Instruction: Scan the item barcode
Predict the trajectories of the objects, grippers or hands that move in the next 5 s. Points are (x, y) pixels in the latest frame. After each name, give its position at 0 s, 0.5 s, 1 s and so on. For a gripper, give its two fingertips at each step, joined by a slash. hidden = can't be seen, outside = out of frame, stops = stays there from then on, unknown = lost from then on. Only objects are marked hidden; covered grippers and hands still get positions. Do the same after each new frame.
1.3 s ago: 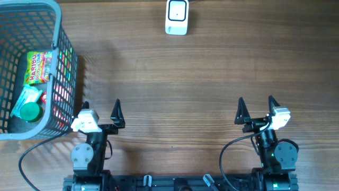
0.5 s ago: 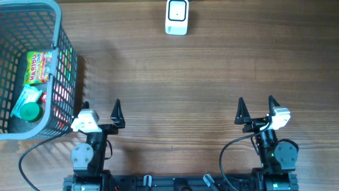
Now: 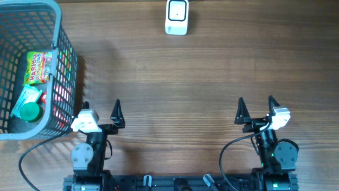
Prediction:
robot's left gripper: (89, 102)/(116, 100) (97, 99)/(124, 102) (104, 98)/(131, 105) (101, 84)/(130, 92) (100, 78)/(129, 84) (60, 56)/(93, 44) (13, 86)/(31, 53) (5, 117)/(4, 86) (25, 122)/(25, 96) (33, 124)/(32, 100) (37, 124)/(37, 101)

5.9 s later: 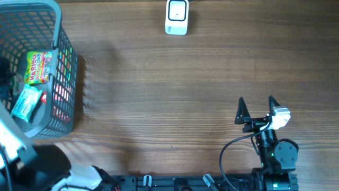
green-lidded jar: (12, 84) (63, 66) (168, 72) (194, 90) (191, 90) stops
robot's left gripper: (8, 92)/(6, 74) (67, 58)/(73, 39) (159, 74)/(172, 63) (189, 94)/(196, 82) (180, 98)/(191, 78) (126, 76)/(142, 47) (6, 106)/outside (21, 105)/(21, 77) (48, 108)/(54, 85) (57, 103)/(64, 80) (64, 100)/(69, 84)

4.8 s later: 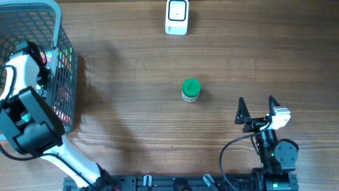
small pink packet: (61, 93) (59, 93) hidden hidden (148, 77) (166, 91) (162, 94) stops
Haribo candy bag: (47, 67) (47, 67) (48, 68) (48, 68) (48, 68) (48, 68) (48, 68) (48, 68) (48, 68) (45, 66) (29, 59)
robot's left gripper: (61, 103)/(68, 82) (67, 99)/(69, 94) (28, 81)/(29, 71) (78, 63)/(82, 53) (151, 80)/(157, 74) (165, 92)/(173, 86) (158, 102)/(172, 91) (121, 68)/(144, 47) (5, 77)/(6, 40) (34, 76)/(33, 50) (53, 84)/(54, 61)

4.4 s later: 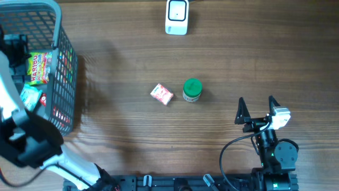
green-lidded jar: (192, 90) (192, 90) (192, 90) (192, 90) (192, 90) (192, 90) (189, 91) hidden hidden (182, 92) (182, 92)
Haribo candy bag: (48, 68) (33, 61) (17, 54) (20, 43) (143, 41) (212, 65) (215, 84) (213, 90) stops
robot's left gripper: (27, 75)/(25, 46) (50, 82)/(50, 59) (55, 76)/(55, 76) (1, 54)/(1, 54) (155, 34)/(155, 34) (214, 70)/(215, 70) (216, 85)/(216, 85) (204, 96)/(218, 93) (209, 82)/(231, 77) (162, 68)/(192, 61) (68, 52)/(101, 27)

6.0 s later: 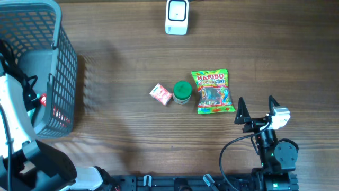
teal wipes pack: (25, 108) hidden hidden (36, 111) (36, 111) (36, 111) (36, 111) (15, 94) (35, 68) (91, 81) (131, 109)
robot's left gripper: (28, 106)/(12, 81) (36, 116)/(20, 95) (32, 112)/(29, 108) outside (10, 105)/(2, 77) (38, 122)/(33, 97) (35, 129)/(30, 107) (29, 114)/(29, 113) outside (110, 73)/(111, 72) (127, 103)/(137, 95)

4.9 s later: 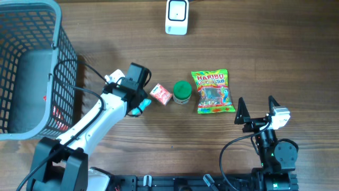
teal wipes pack: (132, 108) (126, 114) (122, 117) (122, 113) (125, 104) (127, 98) stops
robot's left gripper: (131, 98)/(133, 96) (122, 88)/(144, 74) (123, 108)/(123, 108) (122, 115)/(122, 114) (131, 99)/(132, 98) (119, 81)/(138, 61) (22, 73)/(40, 39) (10, 110)/(21, 79) (39, 115)/(54, 97) (57, 113)/(62, 106) (52, 114)/(52, 114)

